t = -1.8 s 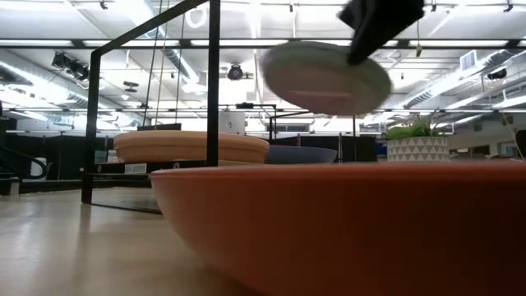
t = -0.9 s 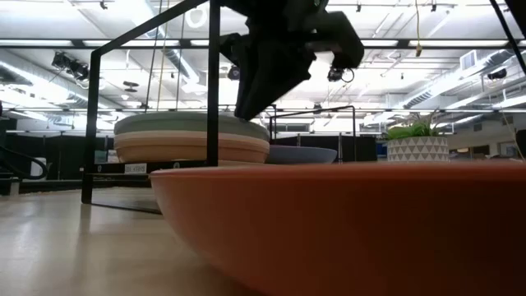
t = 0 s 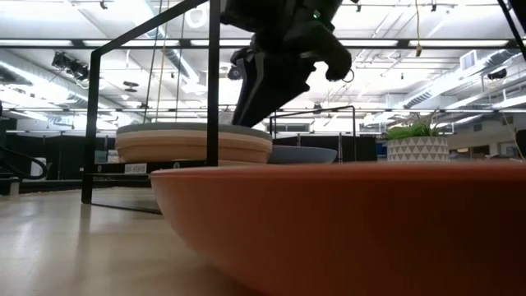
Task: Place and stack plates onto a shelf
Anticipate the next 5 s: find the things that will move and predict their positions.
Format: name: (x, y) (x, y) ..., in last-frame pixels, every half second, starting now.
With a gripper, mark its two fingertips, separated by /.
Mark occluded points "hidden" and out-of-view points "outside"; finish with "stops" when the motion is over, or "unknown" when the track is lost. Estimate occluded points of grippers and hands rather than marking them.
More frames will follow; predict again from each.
beige plate: hidden hidden hidden hidden hidden hidden hidden (257, 85) (235, 106) (213, 127) (208, 131)
robot's right gripper: (243, 125)/(238, 124) (269, 112)/(265, 112) (380, 141)/(370, 140) (397, 185)/(384, 181) (411, 194)/(401, 191) (412, 174)/(411, 174) (346, 91)/(346, 91) (279, 92)/(279, 93) (241, 111)/(242, 112) (249, 89)/(250, 93) (260, 138)/(260, 139)

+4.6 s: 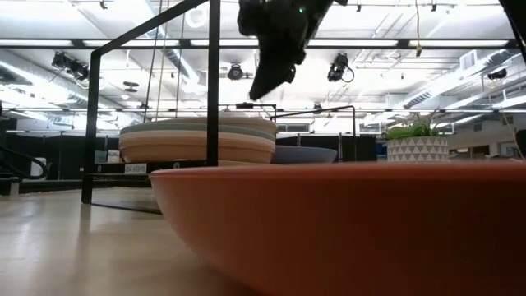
red plate: (394, 229) (394, 229) (394, 229) (394, 229) (394, 229) (394, 181) (394, 122) (364, 117) (327, 125) (297, 134) (298, 149)
robot's right gripper: (253, 97)/(254, 99) (257, 129)/(258, 130) (295, 116)/(294, 118) (360, 145)/(353, 155) (390, 169)/(380, 178) (394, 204)/(392, 204) (376, 124)/(376, 124) (324, 88)/(324, 88) (311, 119)/(313, 119) (307, 112)/(311, 114) (296, 85)/(300, 87)

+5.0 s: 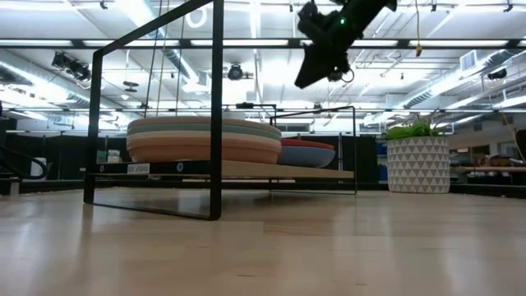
dark teal plate: hidden hidden hidden hidden hidden hidden (468, 167) (298, 95) (296, 114) (295, 132) (298, 143)
robot's left gripper: outside outside outside outside outside outside outside outside outside (193, 7)/(192, 3) (193, 21)/(190, 18)
robot's right gripper: (296, 85)/(300, 87) (282, 102)/(285, 104) (333, 109)/(327, 113) outside outside outside (435, 140)/(435, 140) (330, 104)/(330, 104) (304, 111)/(304, 112) (300, 112)/(303, 114) (314, 68)/(318, 74)

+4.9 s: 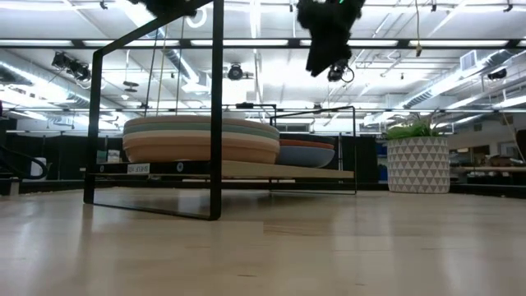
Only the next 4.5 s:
robot's left gripper: (196, 9)/(193, 6) (164, 16)/(160, 13) (143, 34)/(139, 30) (140, 60)/(137, 58) (140, 66)/(137, 64) stops
robot's right gripper: (307, 71)/(312, 77) (335, 52)/(337, 61) (370, 66)/(370, 75) (393, 87)/(391, 92) (399, 102)/(398, 107) stops

